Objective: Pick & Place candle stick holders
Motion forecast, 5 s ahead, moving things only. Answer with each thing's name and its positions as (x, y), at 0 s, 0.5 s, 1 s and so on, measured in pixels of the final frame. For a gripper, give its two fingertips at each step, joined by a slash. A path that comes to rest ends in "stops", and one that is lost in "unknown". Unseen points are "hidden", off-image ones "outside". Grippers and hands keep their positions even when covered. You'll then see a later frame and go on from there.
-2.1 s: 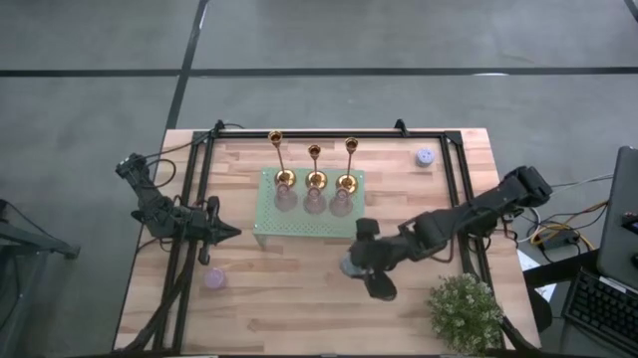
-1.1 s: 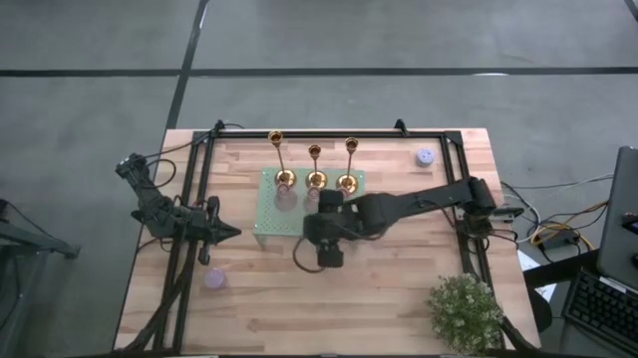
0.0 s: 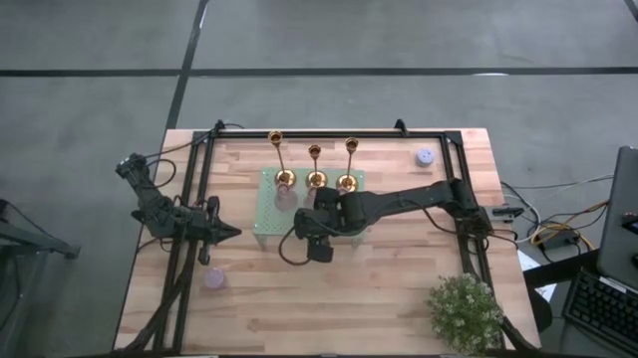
robot's right gripper: (310, 236)/(313, 214) (310, 237)/(314, 213) (310, 237)/(314, 213) (310, 236)/(313, 211) (317, 232)/(320, 207) (348, 247)/(351, 222) (381, 242)/(391, 220) (397, 199)/(414, 183) (407, 166)/(426, 155) (412, 161)/(432, 153) (412, 162)/(432, 156)

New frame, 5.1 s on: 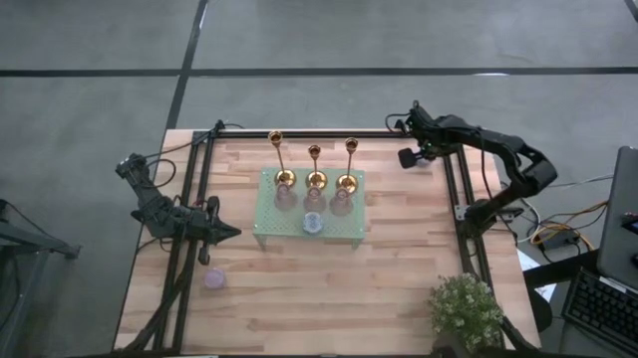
lavender patterned candle tin: (425, 157) (425, 157) (424, 157) (422, 155) (420, 154) (418, 153) (418, 153) (416, 158) (412, 169) (403, 203) (401, 225)
robot's right gripper: (411, 163)/(431, 157) (410, 159)/(430, 156) (410, 159)/(431, 158) (411, 158)/(431, 156) (407, 150)/(427, 152) (406, 152)/(426, 153) (409, 153)/(425, 154) (408, 157)/(424, 156) (402, 174)/(417, 169) (390, 212)/(404, 204) (393, 231)/(406, 220)

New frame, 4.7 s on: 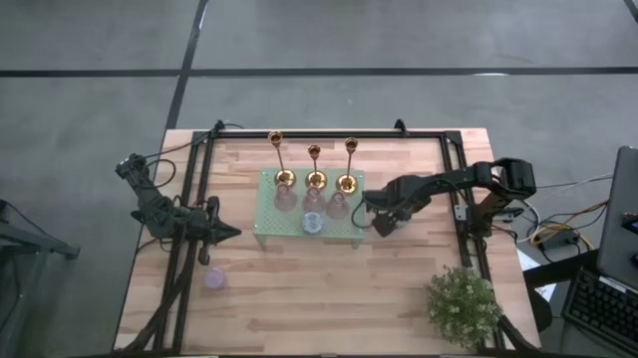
lavender patterned candle tin: (400, 218) (402, 230) (404, 238) hidden hidden hidden hidden hidden hidden hidden hidden
robot's right gripper: (392, 225)/(406, 215) (394, 239)/(407, 227) (400, 246)/(413, 233) (399, 252)/(410, 238) (384, 262)/(394, 247) (356, 260)/(364, 241) (337, 249)/(344, 229) (339, 239)/(346, 220) stops

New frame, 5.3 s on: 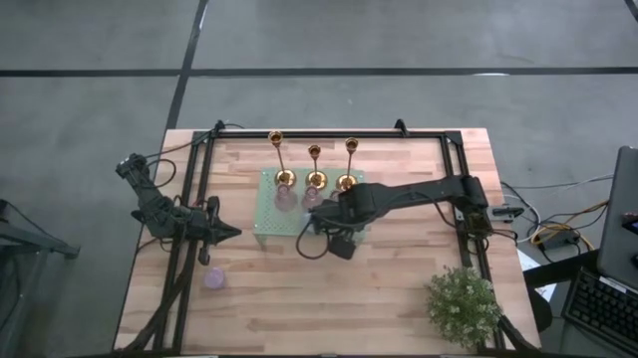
robot's left gripper: (240, 233)/(240, 233) (240, 233)/(240, 233) (240, 233)/(240, 233) (240, 233)/(240, 233) (240, 233)/(240, 234) (240, 233)/(240, 234) (240, 233)/(240, 233) (240, 233)/(240, 234) (240, 233)/(240, 234) (240, 232)/(240, 233) (222, 201)/(222, 201)
robot's right gripper: (341, 238)/(349, 215) (345, 240)/(352, 215) (358, 244)/(362, 226) (362, 237)/(362, 237) (367, 224)/(368, 224) (384, 213)/(384, 213) (389, 217)/(389, 217) (395, 215)/(395, 215) (405, 212)/(405, 211) stops

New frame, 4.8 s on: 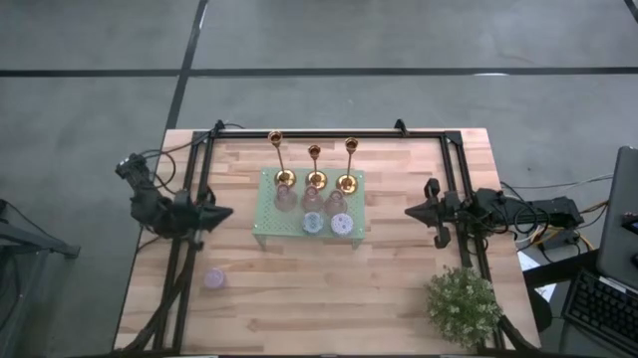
robot's left gripper: (232, 212)/(231, 213) (220, 203)/(219, 206) (231, 206)/(228, 230) (238, 225)/(229, 260) (237, 249)/(237, 277) (214, 258)/(220, 283) (210, 266)/(217, 288) (213, 271)/(219, 292) stops

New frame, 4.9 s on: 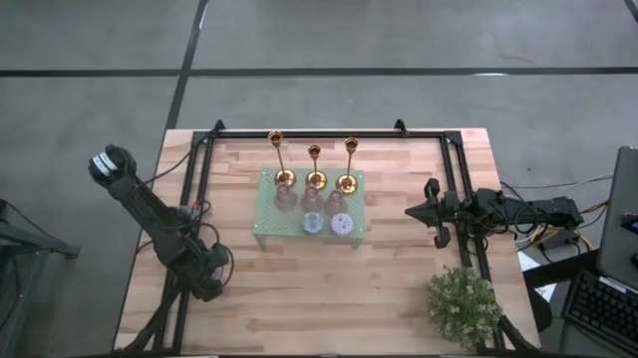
pink-purple candle tin: (214, 276) (214, 276) (228, 264) (246, 249) (269, 230) (282, 219) stops
robot's left gripper: (214, 274)/(220, 293) (216, 274)/(221, 290) (218, 271)/(223, 288) (239, 252)/(243, 271) (275, 220)/(277, 240) (286, 210)/(288, 231) (286, 208)/(289, 229) (287, 207)/(290, 229) (276, 202)/(280, 224) (237, 212)/(245, 231) (232, 222)/(236, 233)

